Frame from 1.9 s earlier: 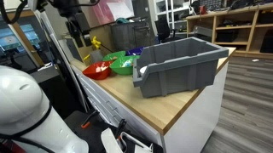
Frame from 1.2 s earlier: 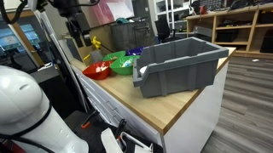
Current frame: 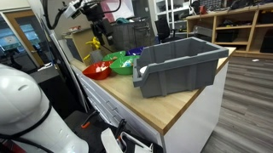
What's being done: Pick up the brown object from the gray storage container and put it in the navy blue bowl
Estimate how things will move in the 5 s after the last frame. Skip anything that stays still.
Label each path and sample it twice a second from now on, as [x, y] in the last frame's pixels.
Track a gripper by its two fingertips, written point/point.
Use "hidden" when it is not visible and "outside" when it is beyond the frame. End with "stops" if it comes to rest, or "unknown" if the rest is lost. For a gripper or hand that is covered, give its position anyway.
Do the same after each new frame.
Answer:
gripper: [112, 45]/[104, 45] [130, 42]/[122, 42] [144, 43]/[136, 44] [158, 38]/[147, 42] [169, 36]/[156, 41] [172, 39]/[160, 45] [172, 39]/[160, 45] [175, 43]/[161, 48] [181, 47]/[165, 49] [191, 60]/[176, 62] [194, 67]/[179, 68]

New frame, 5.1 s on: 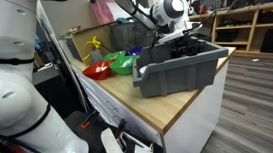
small brown object: hidden hidden hidden hidden hidden hidden hidden hidden [147, 42] [132, 40] [124, 34]
gripper: [195, 67]/[180, 68] [198, 65]/[183, 67] [198, 69]/[184, 70] [194, 70]/[187, 71] [187, 72]/[186, 72] [183, 70]/[182, 71] [180, 59]/[179, 60] [167, 51]/[166, 52] [147, 49]/[146, 49] [132, 46]/[131, 46] [123, 39]/[123, 39]

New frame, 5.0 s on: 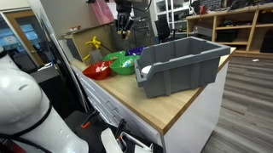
small brown object: [124, 34] [123, 33] [118, 39] [114, 45] [118, 45] [123, 47] [127, 48] hidden hidden hidden hidden
gripper: [123, 39]/[123, 39] [123, 38]/[122, 38] [118, 44]/[117, 44] [110, 54]/[109, 53] [119, 50]/[118, 50] [126, 51]/[125, 51] [129, 51]/[129, 51] [132, 50]/[129, 50] [133, 42]/[125, 42] [128, 33]/[118, 33] [119, 26]/[107, 27]

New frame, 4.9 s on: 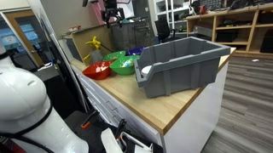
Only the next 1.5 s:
gripper: [121, 28]/[110, 29] [117, 27]/[104, 27] [119, 27]/[105, 29] [110, 30]/[95, 31]

